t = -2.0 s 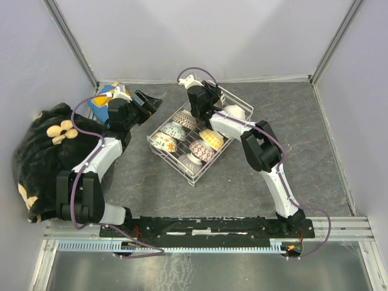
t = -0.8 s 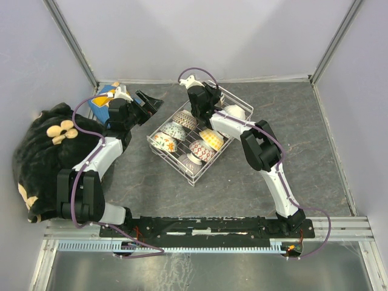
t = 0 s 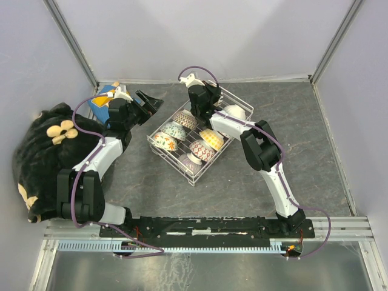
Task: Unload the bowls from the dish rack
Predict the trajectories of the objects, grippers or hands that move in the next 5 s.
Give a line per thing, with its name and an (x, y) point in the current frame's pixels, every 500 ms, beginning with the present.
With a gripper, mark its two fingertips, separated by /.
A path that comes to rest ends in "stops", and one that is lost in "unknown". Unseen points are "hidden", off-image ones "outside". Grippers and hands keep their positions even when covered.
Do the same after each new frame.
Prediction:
cream bowl with striped outside: (213, 96) (213, 96) (214, 96) (215, 93) (222, 82) (244, 77) (259, 90) (254, 90) (253, 91) stops
robot's left gripper: (151, 111)/(162, 101) (151, 112)/(162, 102) (151, 112)/(162, 102) (151, 111)/(162, 102) (151, 111)/(162, 101) (153, 112)/(163, 102) (156, 110)/(167, 103) (169, 108)/(180, 102) (171, 91)/(182, 84) stops
robot's right gripper: (220, 87)/(220, 87) (219, 86)/(220, 86) (218, 88)/(219, 88) (220, 84)/(220, 84) (225, 80)/(225, 80) (271, 69)/(272, 69) (274, 94)/(274, 94) (266, 93)/(266, 93) (265, 95)/(265, 95) (263, 97)/(264, 97) (260, 96)/(264, 98)

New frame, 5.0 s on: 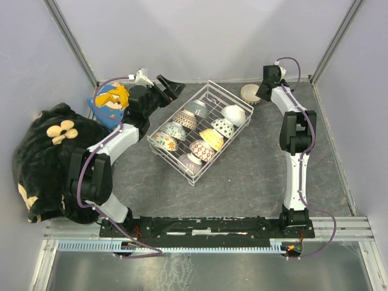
robot's left gripper: (173, 92)/(184, 85) (173, 92)/(184, 85) (172, 84)/(184, 75) (170, 85)/(182, 76) stops
robot's right gripper: (260, 96)/(264, 97) (259, 89)/(270, 94) (240, 70)/(257, 69) (229, 102)/(246, 94) (218, 116)/(233, 105) (221, 116)/(235, 104) (223, 116)/(236, 105) (225, 113)/(237, 102) (227, 110)/(238, 100) (229, 110)/(237, 102) (230, 109)/(235, 104)

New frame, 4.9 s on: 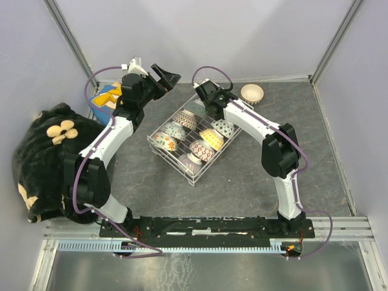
plain white bowl: (235, 113) (236, 112) (237, 110) (240, 109) (241, 109) stops
grey bowl with red rim: (196, 109) (197, 109) (198, 108) (201, 106) stops
robot's right gripper: (230, 109)/(236, 104) (231, 109)/(235, 104) (233, 107)/(236, 103) (235, 106)/(238, 102) (236, 105)/(240, 101) (237, 104)/(240, 101) (238, 104)/(241, 101) stops

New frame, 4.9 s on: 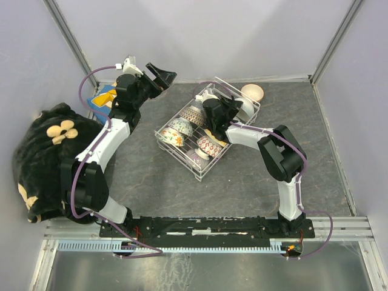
plain white bowl: (243, 109) (243, 109) (243, 109) (243, 109) (240, 107) (240, 106) (241, 101) (251, 79) (272, 79) (286, 89) (280, 93)
robot's right gripper: (240, 103)/(242, 100) (240, 104)/(243, 101) (241, 104)/(243, 102) (242, 104)/(243, 102) (243, 98)/(243, 98) (243, 98)/(243, 98) (247, 92)/(247, 92) (261, 72)/(261, 72) (295, 72)/(295, 72) (297, 95)/(297, 95) (292, 99)/(292, 99)

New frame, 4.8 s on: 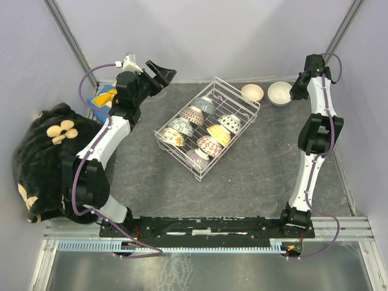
robot's left gripper: (163, 80)/(175, 71) (163, 78)/(175, 69) (163, 78)/(175, 69) (163, 78)/(175, 69) (168, 79)/(180, 70) (170, 82)/(183, 73) (170, 82)/(182, 73) (168, 82)/(180, 73) stops
robot's right gripper: (292, 98)/(292, 98) (294, 99)/(294, 99) (289, 96)/(295, 100) (292, 91)/(302, 98) (254, 81)/(269, 81) (219, 98)/(233, 91) (205, 109)/(216, 98) (204, 117)/(213, 105) (204, 115)/(213, 104) (204, 111)/(211, 103) (204, 107)/(210, 100)

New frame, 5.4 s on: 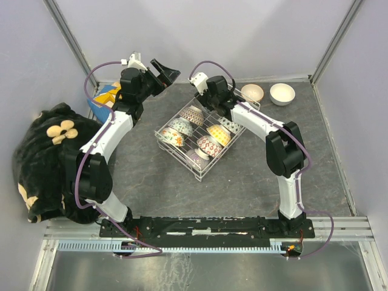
grey bowl with red rim: (205, 104) (207, 104) (207, 103) (208, 102) (209, 102) (210, 102) (211, 101) (223, 82) (250, 63) (259, 70) (255, 82)
robot's right gripper: (205, 104)/(211, 97) (208, 102)/(213, 97) (210, 101)/(215, 97) (214, 100)/(219, 96) (217, 99)/(221, 97) (220, 97)/(220, 97) (222, 97)/(222, 97) (232, 81)/(232, 81) (265, 62)/(265, 62) (270, 77)/(270, 77) (266, 87)/(266, 87)

